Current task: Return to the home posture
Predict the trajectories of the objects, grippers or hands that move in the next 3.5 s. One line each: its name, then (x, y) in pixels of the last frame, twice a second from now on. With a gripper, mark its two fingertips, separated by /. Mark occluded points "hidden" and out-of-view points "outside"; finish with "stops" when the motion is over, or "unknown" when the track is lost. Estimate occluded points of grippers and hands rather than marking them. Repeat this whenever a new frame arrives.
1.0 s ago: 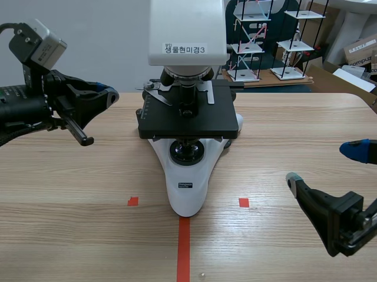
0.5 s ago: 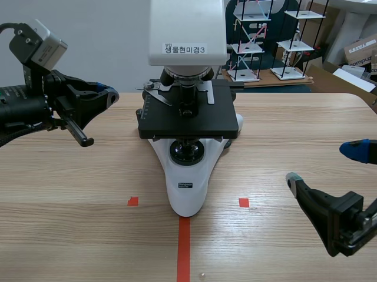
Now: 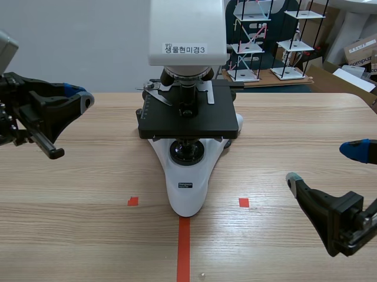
left gripper: (85, 92)/(92, 99) (48, 133)/(80, 157) (32, 126)/(88, 179) (32, 137)/(89, 190) stops

